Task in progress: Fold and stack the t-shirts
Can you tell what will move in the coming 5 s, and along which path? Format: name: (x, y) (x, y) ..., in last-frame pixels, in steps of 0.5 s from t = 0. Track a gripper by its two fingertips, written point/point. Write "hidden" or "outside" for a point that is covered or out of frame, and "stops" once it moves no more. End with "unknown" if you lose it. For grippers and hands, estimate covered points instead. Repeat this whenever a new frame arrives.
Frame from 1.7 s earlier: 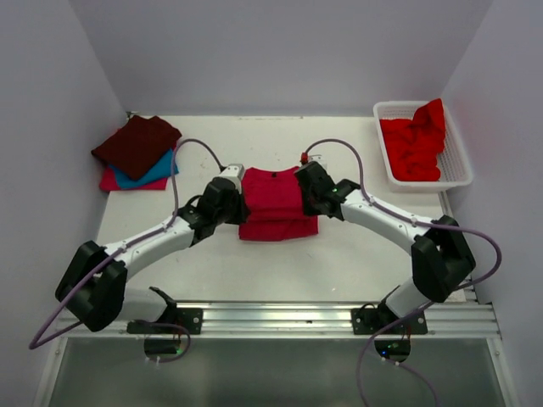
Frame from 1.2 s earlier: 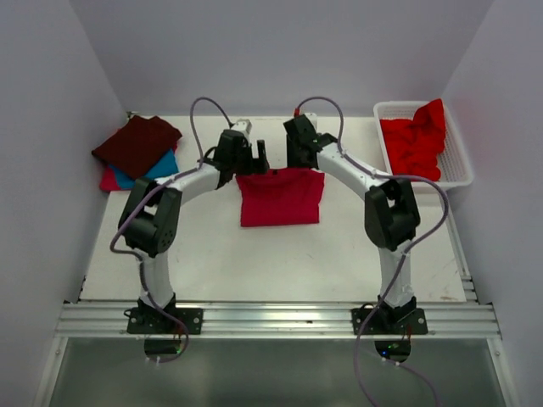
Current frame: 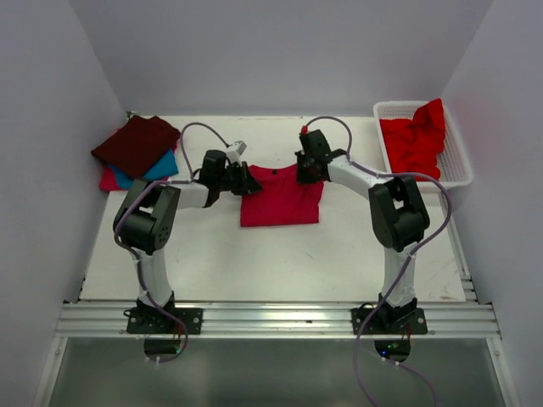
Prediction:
crimson t-shirt: (280, 198) (279, 187) (274, 183) (274, 187) (274, 187) (274, 192) (272, 209) (274, 213) (278, 215) stops
robot's left gripper: (261, 188)/(261, 188) (261, 173)/(261, 173) (256, 177)/(256, 177) (255, 163)/(258, 163) (262, 230)/(264, 231) (256, 240)/(267, 240) (246, 244)/(269, 238) (244, 239)/(262, 228) (264, 225)/(279, 211) (267, 225)/(268, 224) (265, 220)/(265, 220)
robot's right gripper: (299, 181)/(299, 181) (297, 175)/(297, 175) (298, 181)/(298, 181) (303, 185)/(303, 185) (296, 187)/(296, 187) (301, 199)/(301, 199) (284, 225)/(284, 225) (289, 230)/(289, 230) (290, 231)/(290, 231) stops

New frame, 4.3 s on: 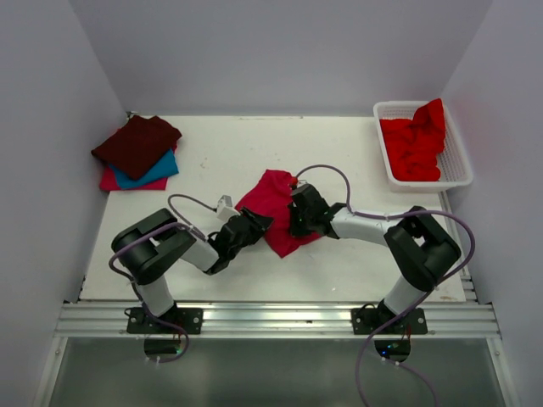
crimson t-shirt: (278, 215) (279, 215) (257, 192) (245, 195) (244, 197) (258, 210) (273, 223) (278, 226) stops
robot's left gripper: (266, 225)/(272, 219) (267, 224)/(267, 224) (248, 178)/(248, 178) (230, 182)/(230, 182) (225, 192)/(225, 192) (225, 212)/(225, 212) (251, 234)/(251, 234) (247, 238)/(267, 232) (243, 220)/(266, 218) (243, 217)/(257, 217) (260, 211)/(260, 211)
robot's right gripper: (290, 231)/(290, 231) (289, 233)/(289, 233) (292, 232)/(292, 232) (294, 234)/(294, 234) (295, 234)/(295, 234) (284, 225)/(284, 225) (279, 220)/(279, 220) (281, 221)/(281, 221) (288, 229)/(288, 229) (281, 241)/(281, 241) (281, 249)/(281, 249)

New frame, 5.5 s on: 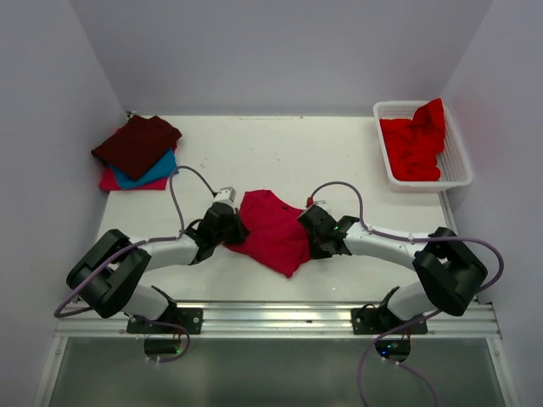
crimson t-shirt: (271, 232) (288, 250) (286, 251) (285, 251) (287, 251) (291, 250) (293, 247) (267, 209) (247, 168) (222, 128) (169, 98)
robot's left gripper: (248, 232)/(248, 232) (268, 261)/(269, 261) (243, 253)/(259, 252) (235, 265)/(253, 262) (258, 261)/(274, 256) (274, 257)/(281, 254) (278, 250)/(278, 250) (245, 199)/(245, 199) (233, 157)/(233, 157) (216, 109)/(216, 108) (157, 72)/(157, 72)
robot's right gripper: (315, 254)/(315, 254) (319, 234)/(319, 234) (308, 232)/(308, 232) (295, 246)/(295, 246) (296, 248)/(296, 248) (296, 249)/(296, 249) (296, 249)/(296, 249) (297, 246)/(297, 246) (300, 245)/(300, 245) (312, 255)/(312, 255) (318, 265)/(318, 265)

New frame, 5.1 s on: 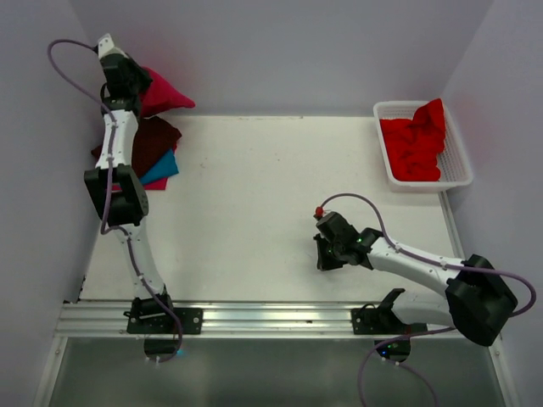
crimson t-shirt: (160, 93) (123, 113) (129, 129) (137, 146) (137, 148) (137, 149) (136, 149) (134, 150) stops
robot's left gripper: (146, 72)/(146, 72) (111, 101)/(111, 101) (121, 115)/(121, 115) (134, 148)/(134, 148) (135, 172)/(149, 151) (138, 131)/(138, 131) (150, 132)/(150, 132) (153, 155)/(153, 155) (148, 142)/(148, 142) (129, 148)/(129, 148) (135, 147)/(135, 146)

